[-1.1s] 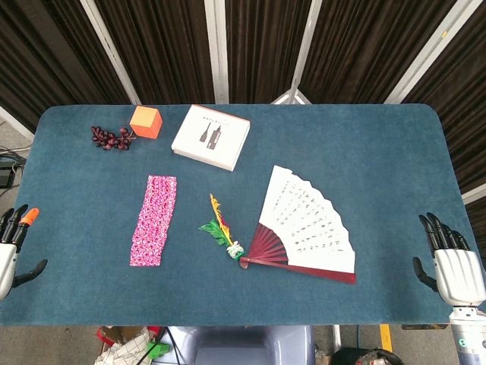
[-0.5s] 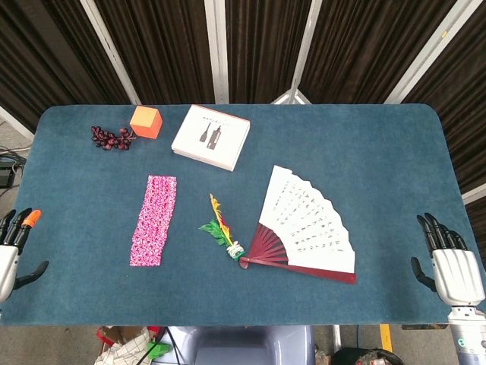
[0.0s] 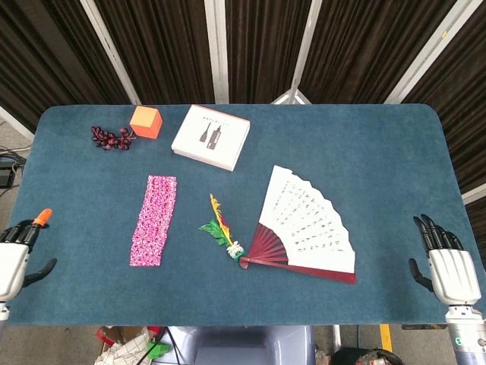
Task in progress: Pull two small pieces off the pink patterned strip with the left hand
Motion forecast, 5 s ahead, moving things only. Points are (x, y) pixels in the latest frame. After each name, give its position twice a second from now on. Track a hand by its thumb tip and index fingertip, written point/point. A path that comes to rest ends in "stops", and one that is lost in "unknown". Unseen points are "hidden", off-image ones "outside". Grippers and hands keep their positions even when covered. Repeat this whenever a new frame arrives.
pink patterned card: (146, 255) (146, 255) (146, 255) (146, 257) (147, 260) (145, 262) (143, 266) (142, 274) (142, 283) stops
left robot hand: (55, 260)/(49, 210) (81, 254)/(92, 221) (112, 267)/(129, 241) (122, 275)/(138, 250) (125, 278)/(143, 255) (121, 285)/(138, 262) (120, 290)/(136, 267) (119, 292)/(137, 268) (121, 290)/(140, 264) (121, 263)/(137, 235) (131, 257)/(147, 232)

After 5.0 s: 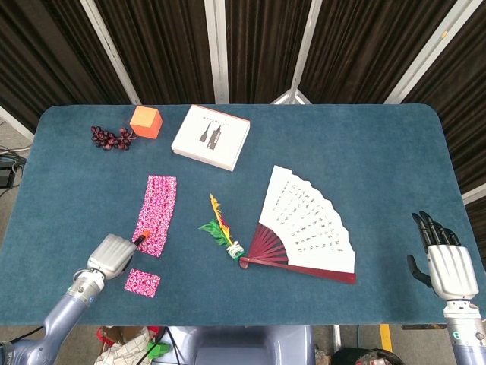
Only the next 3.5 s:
pink patterned card: (148, 244) (148, 245) (146, 247) (136, 247) (120, 246) (104, 247) stops
left robot hand: (131, 257)/(147, 232) (134, 265)/(151, 241) (132, 268)/(149, 244) (121, 270)/(138, 245) (106, 269)/(122, 243) (91, 270)/(106, 243) (84, 266)/(97, 234) (67, 273)/(70, 221)

